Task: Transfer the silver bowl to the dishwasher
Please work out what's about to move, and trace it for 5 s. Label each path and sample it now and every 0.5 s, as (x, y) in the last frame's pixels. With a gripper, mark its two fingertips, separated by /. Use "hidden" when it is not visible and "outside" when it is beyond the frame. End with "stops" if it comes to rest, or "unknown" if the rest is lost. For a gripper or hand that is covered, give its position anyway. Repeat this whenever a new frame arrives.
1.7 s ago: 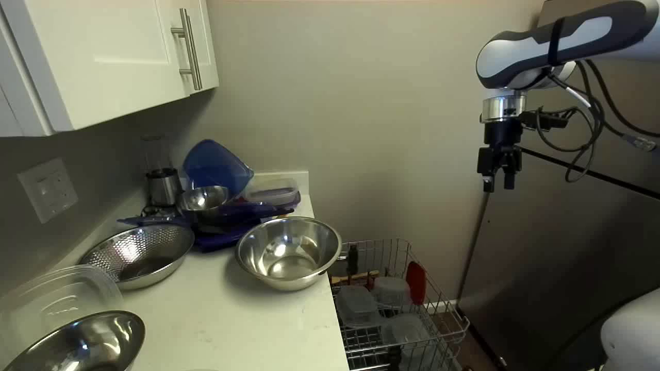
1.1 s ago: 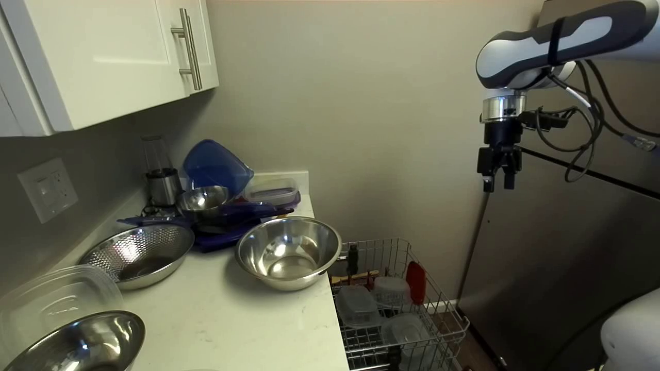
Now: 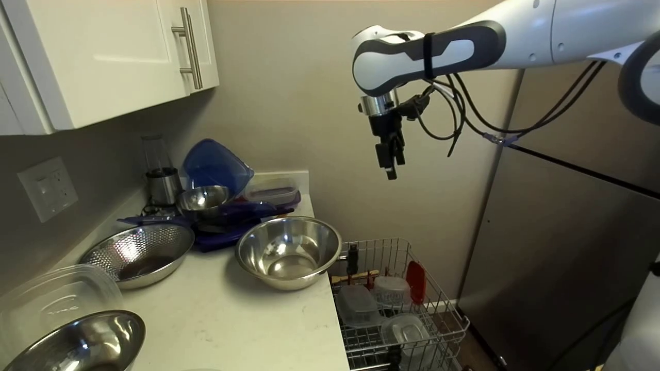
silver bowl: (289, 254) (289, 254) (289, 254) (289, 254) (289, 254) (289, 254) (289, 254) (289, 254) (288, 252) (282, 242) (286, 219)
gripper: (402, 164)/(394, 178) (374, 172)/(365, 184) (356, 184)/(347, 190) (354, 184)/(346, 189) (319, 202)/(307, 209) (311, 201)/(299, 210) (313, 213)/(301, 222) (313, 228)/(303, 234) (308, 227)/(305, 230) (303, 223)/(303, 223) (308, 195)/(307, 196)

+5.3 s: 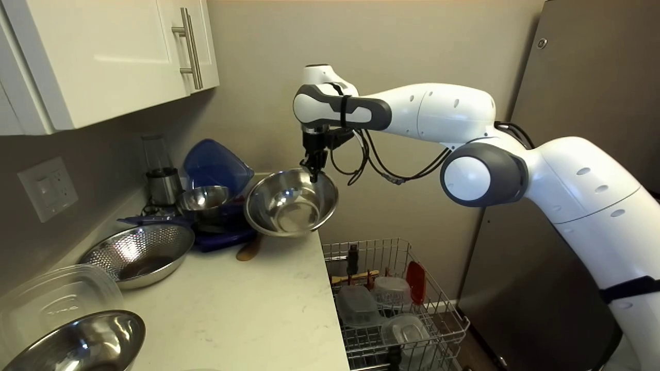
silver bowl: (291, 203) (313, 194) (329, 189) (331, 201) (337, 217) (351, 229) (358, 237) (367, 239) (373, 254) (374, 266) (378, 271)
gripper: (315, 181)/(314, 181) (332, 167)/(331, 168) (347, 155)/(346, 156) (347, 173)/(346, 174) (361, 198)/(360, 199) (376, 212)/(376, 213) (381, 222)/(380, 223) (392, 223)/(391, 224) (396, 238)/(395, 238) (396, 258)/(395, 258) (405, 256)/(404, 257)

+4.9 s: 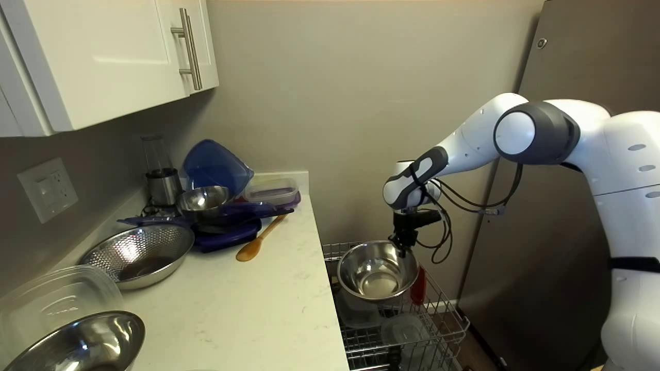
silver bowl: (377, 271) (385, 271) (397, 282) (403, 285) stops
gripper: (403, 256)/(402, 257) (416, 258)/(415, 258) (424, 259)/(416, 261) (433, 252)/(414, 258) (435, 235)/(413, 241) (415, 232)/(393, 237) (395, 241)/(373, 247) (374, 245)/(352, 251) (367, 249)/(345, 255) (367, 249)/(345, 254) (372, 261)/(349, 265)

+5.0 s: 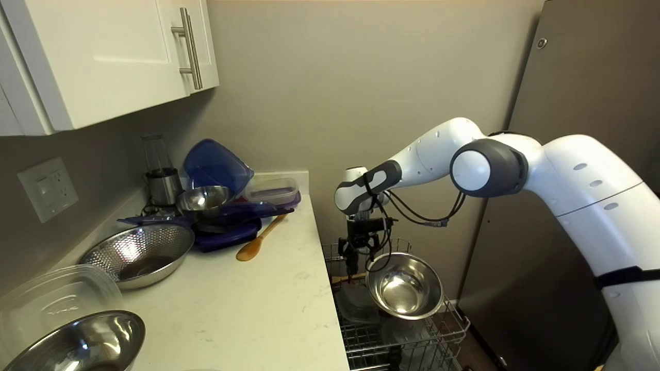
silver bowl: (404, 285) (404, 285) (404, 285) (406, 285) (408, 285) (412, 282) (408, 279) (404, 264) (400, 248) (381, 249) (361, 250)
gripper: (372, 261)/(349, 265) (374, 268)/(352, 270) (377, 269)/(354, 271) (382, 276)/(362, 277) (385, 266)/(375, 267) (386, 253)/(384, 253) (387, 249)/(385, 250) (401, 230)/(400, 230) (401, 210)/(400, 211) (379, 212)/(379, 212) (366, 216)/(366, 216)

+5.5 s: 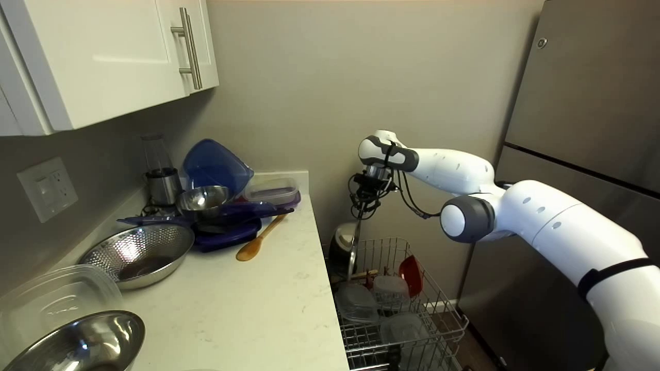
silver bowl: (343, 250) (344, 250) (344, 249) (339, 247) (336, 248) (338, 257) (343, 268) (347, 280) stops
gripper: (360, 219)/(360, 219) (362, 219)/(361, 219) (362, 218)/(362, 218) (359, 218)/(359, 217) (350, 219)/(350, 219) (355, 231)/(355, 231) (361, 243)/(361, 242) (371, 247)/(369, 246) (385, 248)/(373, 246) (388, 248)/(368, 246) (387, 247)/(367, 246)

